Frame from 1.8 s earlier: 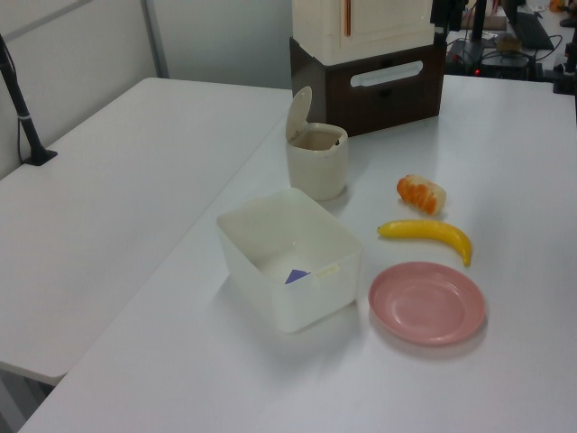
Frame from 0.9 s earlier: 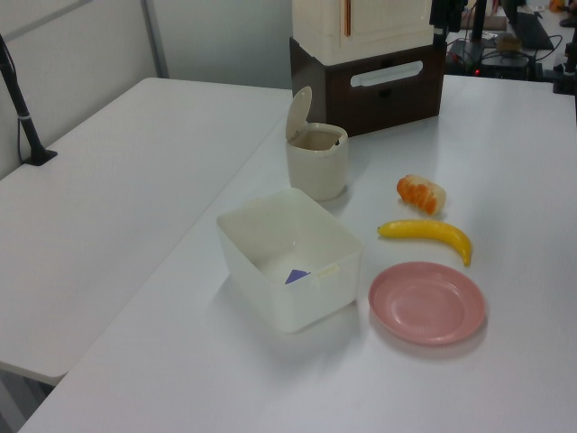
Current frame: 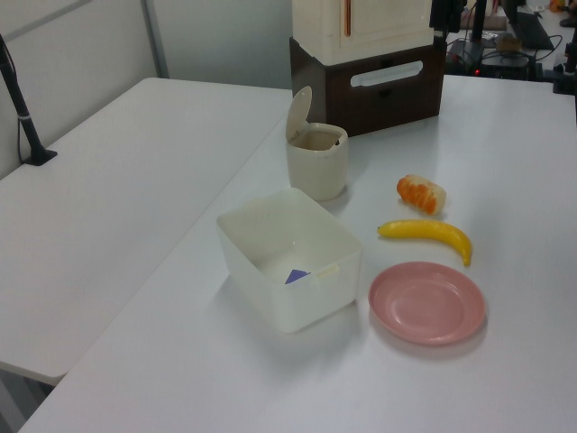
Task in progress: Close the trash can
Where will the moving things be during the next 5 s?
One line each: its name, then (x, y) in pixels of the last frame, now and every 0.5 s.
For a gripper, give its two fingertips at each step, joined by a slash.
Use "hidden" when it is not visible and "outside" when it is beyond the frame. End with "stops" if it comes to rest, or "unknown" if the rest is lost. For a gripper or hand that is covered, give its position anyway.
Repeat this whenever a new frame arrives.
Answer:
gripper: (453, 33)/(438, 49) (453, 33)/(438, 49) (453, 33)/(438, 49) (451, 38)/(437, 53) (448, 40)/(436, 55) (409, 85)/(409, 85) (339, 85)/(339, 85) (299, 71)/(298, 71) (285, 73)/(285, 73) (286, 101)/(285, 101) (296, 115)/(296, 115)

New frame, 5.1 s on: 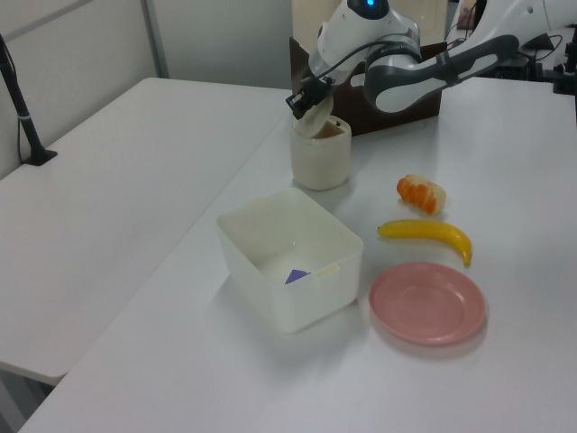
cream lidded trash can: (320, 147) (323, 146) (324, 150) (325, 152) stops
gripper: (297, 115)/(297, 115) (310, 100)/(309, 100) (325, 112)/(325, 112) (331, 118)/(331, 118) (331, 119)/(331, 119) (335, 122)/(335, 122) (336, 122)/(336, 122) (350, 80)/(350, 80) (426, 54)/(426, 54) (454, 39)/(450, 43) (458, 31)/(450, 44)

